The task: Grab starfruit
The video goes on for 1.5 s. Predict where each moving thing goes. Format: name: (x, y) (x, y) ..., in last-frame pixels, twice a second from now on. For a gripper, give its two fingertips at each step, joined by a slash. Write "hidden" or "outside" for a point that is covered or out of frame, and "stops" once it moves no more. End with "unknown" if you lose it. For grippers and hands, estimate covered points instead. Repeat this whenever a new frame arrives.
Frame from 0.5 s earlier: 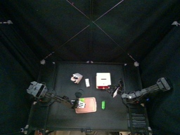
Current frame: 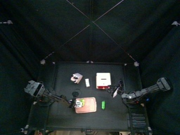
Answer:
left gripper: (81, 101)/(80, 106) (82, 102)/(80, 107) (84, 100)/(82, 105) (84, 101)/(83, 105)

